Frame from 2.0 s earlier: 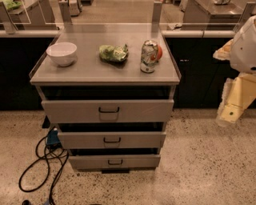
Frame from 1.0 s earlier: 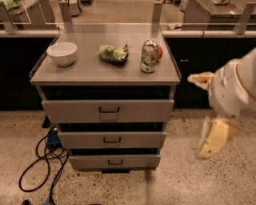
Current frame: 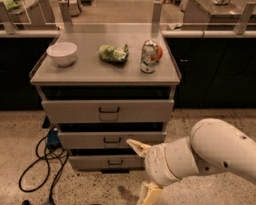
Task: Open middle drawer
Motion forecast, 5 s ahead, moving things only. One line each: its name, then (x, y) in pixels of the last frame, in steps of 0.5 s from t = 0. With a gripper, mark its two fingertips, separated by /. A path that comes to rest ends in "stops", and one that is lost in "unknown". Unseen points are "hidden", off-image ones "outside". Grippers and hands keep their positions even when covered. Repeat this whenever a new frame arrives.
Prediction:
robot gripper: (127, 141)/(139, 203) (126, 141)/(137, 203) (125, 141)/(130, 198) (135, 137)/(138, 188) (142, 136)/(145, 185) (144, 136)/(146, 184) (148, 135)/(148, 178) (146, 132)/(143, 170) (144, 130)/(140, 166) (144, 128)/(138, 163) (143, 123)/(136, 156)

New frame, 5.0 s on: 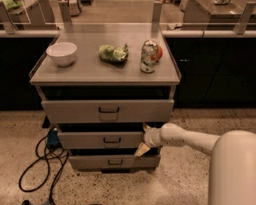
gray drawer with black handle: (112, 135) (112, 135) (112, 135) (112, 136) (112, 137) (111, 138) (111, 139) (111, 141) (111, 142) (111, 144) (111, 145)
robot gripper: (143, 123)/(136, 156) (142, 124)/(135, 157) (142, 125)/(135, 152) (140, 127)/(135, 146) (138, 133)/(135, 143) (138, 133)/(135, 144) (138, 134)/(136, 145) (138, 137)/(136, 148) (138, 139)/(136, 150) (139, 141)/(137, 153) (140, 144)/(137, 156)

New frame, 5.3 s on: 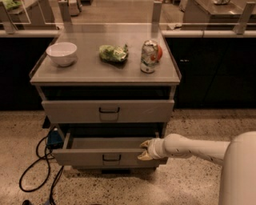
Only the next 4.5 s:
gray drawer with black handle: (111, 147) (111, 147) (111, 149) (111, 149) (111, 150) (111, 152) stops
robot gripper: (140, 146)/(138, 157) (140, 146)/(138, 158) (140, 147)/(138, 160) (141, 149)/(138, 161) (141, 150)/(139, 162) (142, 153)/(140, 165) (141, 155)/(140, 168) (142, 155)/(140, 168) (143, 153)/(140, 167) (144, 151)/(141, 167)

